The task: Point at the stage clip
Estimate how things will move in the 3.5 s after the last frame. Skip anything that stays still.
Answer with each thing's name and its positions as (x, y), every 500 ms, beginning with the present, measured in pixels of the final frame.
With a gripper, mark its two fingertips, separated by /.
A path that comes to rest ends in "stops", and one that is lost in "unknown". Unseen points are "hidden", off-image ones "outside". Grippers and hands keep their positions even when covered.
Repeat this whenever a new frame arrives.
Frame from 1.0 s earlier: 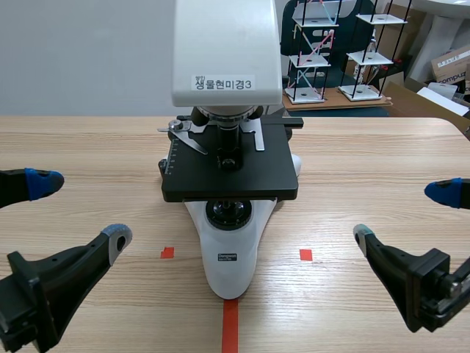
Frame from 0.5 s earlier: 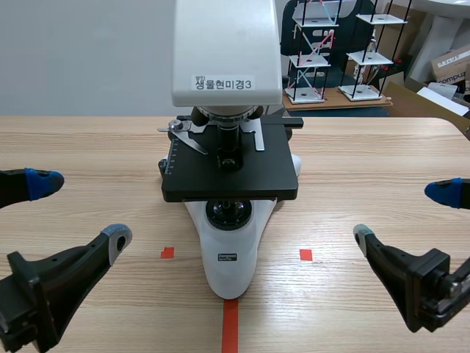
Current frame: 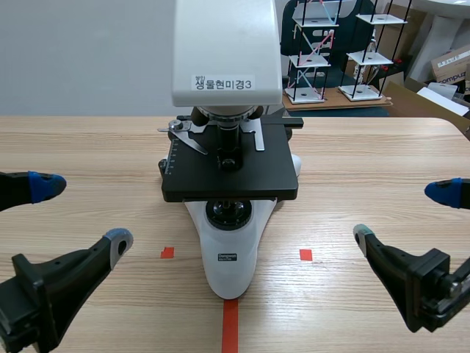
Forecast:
left gripper: (65, 182)/(129, 236) (128, 176)/(135, 186) (149, 144)/(154, 151) (156, 124)/(162, 132) stops

